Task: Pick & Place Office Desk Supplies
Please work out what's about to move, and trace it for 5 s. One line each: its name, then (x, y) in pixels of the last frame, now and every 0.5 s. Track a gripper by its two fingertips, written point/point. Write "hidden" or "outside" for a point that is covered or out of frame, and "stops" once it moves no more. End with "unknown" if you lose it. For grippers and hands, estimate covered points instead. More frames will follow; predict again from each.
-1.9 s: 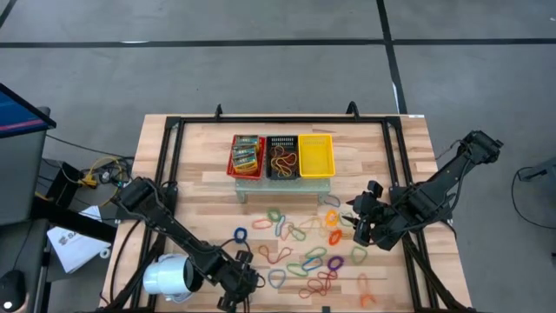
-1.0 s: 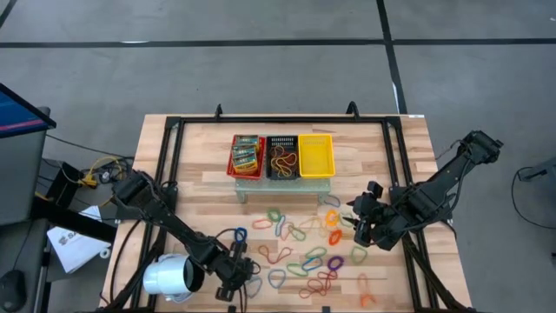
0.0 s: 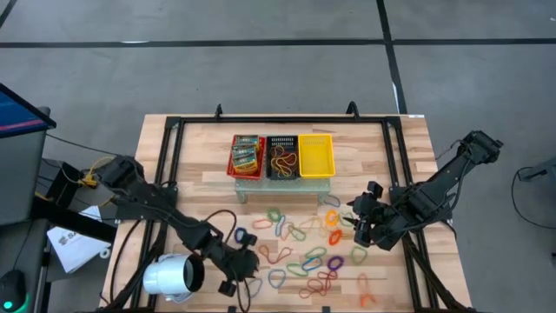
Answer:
pale blue rubber band: (253, 287) hidden hidden hidden (263, 223) (270, 201) (277, 180) (281, 167) stops
robot's left gripper: (256, 273)/(254, 278) (264, 282)/(257, 296) (260, 280)/(257, 288) (258, 278)/(258, 278) (276, 191)/(276, 191) (280, 139)/(280, 140) (282, 147)/(283, 158) (263, 147)/(267, 164) (210, 147)/(211, 162) (218, 174)/(217, 184) (212, 180)/(210, 186)
robot's right gripper: (343, 218)/(347, 205) (343, 219)/(347, 206) (344, 220)/(347, 207) (344, 220)/(348, 207) (344, 220)/(347, 207) (341, 212)/(345, 200) (337, 209)/(343, 197) (333, 211)/(338, 199) (331, 196)/(338, 186) (340, 190)/(349, 181) (342, 200)/(351, 193)

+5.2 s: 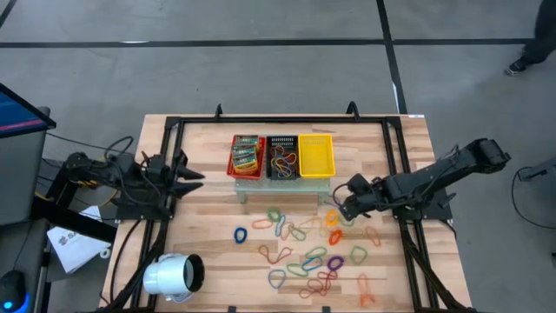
green rubber band: (346, 219) (346, 219) hidden hidden hidden hidden (285, 161) stops
robot's right gripper: (346, 202)/(355, 195) (349, 212)/(357, 206) (350, 214)/(356, 208) (353, 215)/(353, 215) (340, 200)/(340, 200) (311, 155)/(311, 155) (296, 144)/(296, 144) (289, 151)/(296, 144) (314, 169)/(323, 155) (337, 200)/(347, 190) (338, 204)/(347, 194)

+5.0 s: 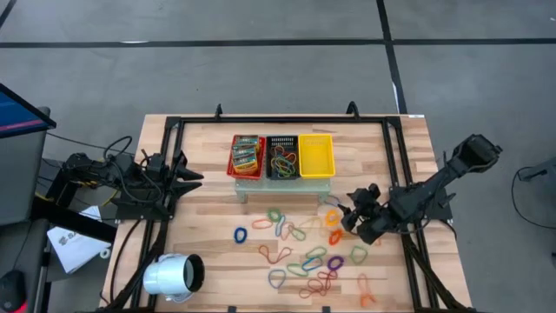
blue-gray rubber band: (330, 200) (330, 200) (330, 200) (330, 200) (330, 200) (330, 198) (328, 194) (313, 181) (287, 162) (282, 164) (282, 164)
robot's right gripper: (338, 204)/(347, 194) (337, 204)/(344, 194) (337, 203)/(344, 192) (335, 203)/(343, 193) (338, 198)/(341, 196) (336, 198)/(336, 198) (338, 195)/(338, 195) (317, 174)/(317, 174) (287, 151)/(287, 150) (286, 152)/(293, 138) (338, 191)/(346, 178)

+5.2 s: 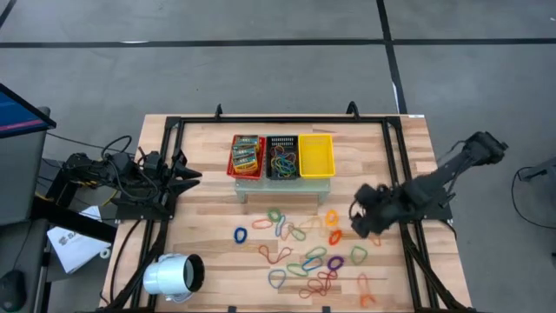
orange rubber band: (373, 236) (373, 236) (372, 235) (371, 234) (371, 234) hidden (281, 161) stops
robot's right gripper: (351, 220)/(360, 208) (374, 246)/(385, 235) (375, 246)/(386, 237) (378, 244)/(381, 242) (373, 236)/(373, 236) (330, 176)/(330, 176) (290, 154)/(290, 154) (287, 164)/(293, 152) (343, 185)/(351, 173) (352, 237)/(357, 223) (349, 243)/(351, 229)

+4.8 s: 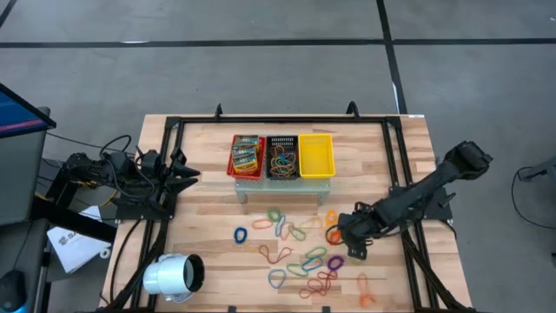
yellow rubber band: (324, 230) (324, 230) (323, 228) (316, 209) (298, 171) (283, 159) stops
robot's right gripper: (349, 242)/(351, 228) (352, 239)/(352, 230) (350, 233)/(350, 233) (331, 224)/(331, 224) (300, 165)/(300, 165) (287, 153)/(289, 147) (305, 171)/(311, 154) (346, 224)/(356, 208) (348, 263)/(357, 252) (357, 261)/(360, 256) (358, 256)/(358, 256)

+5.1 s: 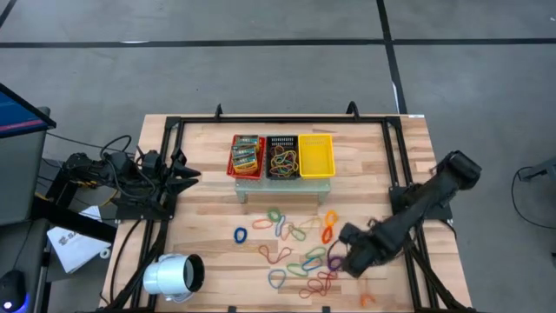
orange rubber band: (363, 283) (363, 283) (363, 283) (363, 283) hidden hidden hidden hidden hidden (350, 243) hidden
robot's right gripper: (355, 249)/(355, 249) (313, 163)/(313, 163) (288, 148)/(288, 147) (292, 165)/(296, 149) (343, 236)/(352, 221) (362, 279)/(374, 271) (366, 286)/(376, 280) (370, 286)/(375, 283) (364, 268)/(364, 268) (339, 204)/(339, 204) (299, 145)/(299, 145)

